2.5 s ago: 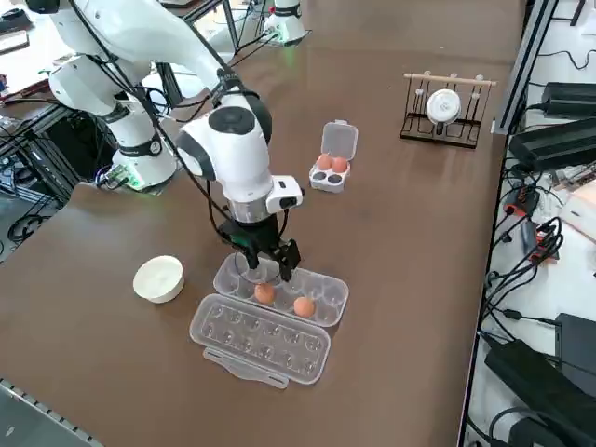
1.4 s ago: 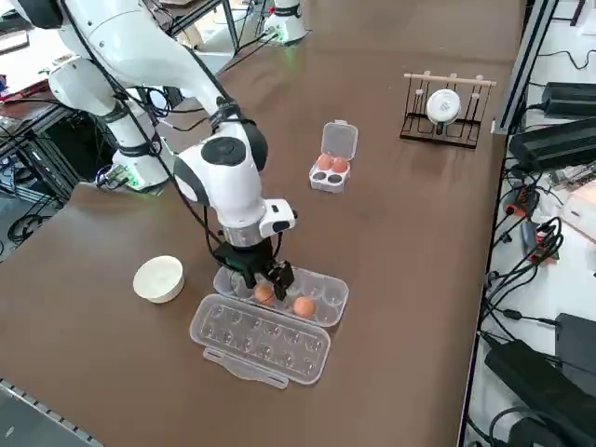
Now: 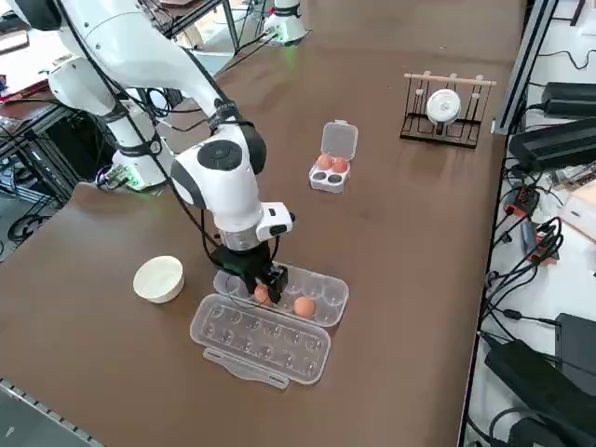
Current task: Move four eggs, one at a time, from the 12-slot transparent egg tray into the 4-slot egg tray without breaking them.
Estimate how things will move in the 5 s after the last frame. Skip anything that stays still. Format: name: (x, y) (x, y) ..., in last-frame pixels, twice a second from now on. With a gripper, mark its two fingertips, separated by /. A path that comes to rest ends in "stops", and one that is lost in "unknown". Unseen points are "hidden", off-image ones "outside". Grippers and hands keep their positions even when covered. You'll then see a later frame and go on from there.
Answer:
brown egg: (264, 293) (271, 253) (279, 213) (308, 176) (315, 166) (315, 165) (316, 163) (316, 165) (317, 168) (318, 170) (319, 172)
gripper: (274, 300)/(255, 292) (272, 276)/(252, 267) (291, 220)/(272, 209) (318, 182)/(304, 171) (324, 166)/(314, 154) (328, 162)/(320, 150) (321, 169)/(315, 158) (321, 170)/(314, 159) (320, 175)/(314, 164) (323, 176)/(313, 159) (323, 172)/(313, 154)

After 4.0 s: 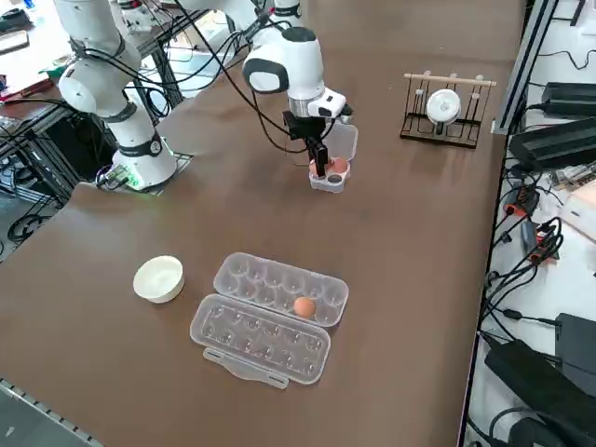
gripper: (320, 175)/(314, 164) (323, 176)/(313, 159) (323, 172)/(313, 154) (315, 202)/(298, 182) (319, 249)/(293, 229) (329, 281)/(296, 262) (327, 294)/(291, 279) (321, 310)/(286, 295) (321, 314)/(288, 300) (320, 315)/(291, 303) (317, 314)/(295, 305)

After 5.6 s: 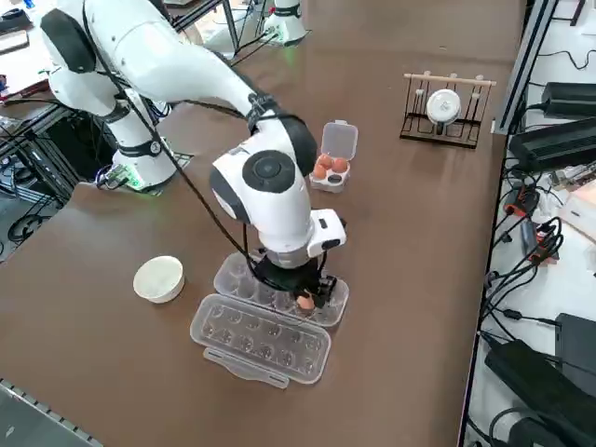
brown egg: (306, 300) (316, 247) (325, 193) (332, 161) (337, 151) (338, 151) (337, 162) (336, 167) (335, 172) stops
gripper: (318, 304)/(297, 294) (322, 266)/(301, 254) (334, 208)/(318, 193) (336, 157)/(327, 142) (338, 147)/(332, 133) (342, 161)/(336, 148) (340, 169)/(334, 156) (338, 175)/(332, 162) (339, 177)/(331, 162) (343, 177)/(332, 156) (340, 141)/(334, 120)

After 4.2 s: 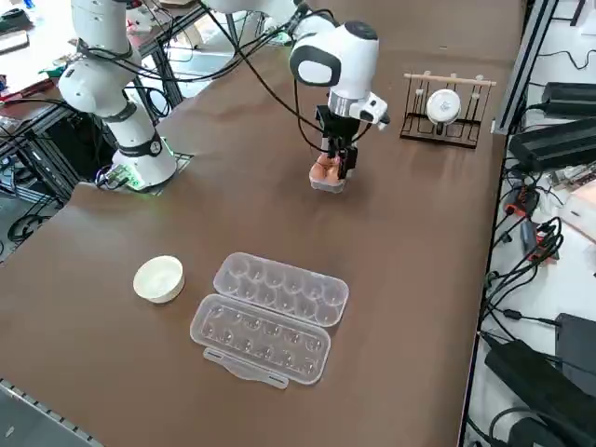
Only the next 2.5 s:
gripper: (341, 178)/(331, 158) (344, 166)/(334, 145) (329, 111)/(328, 91) (313, 81)/(318, 60) (302, 61)/(319, 41) (299, 65)/(319, 44)

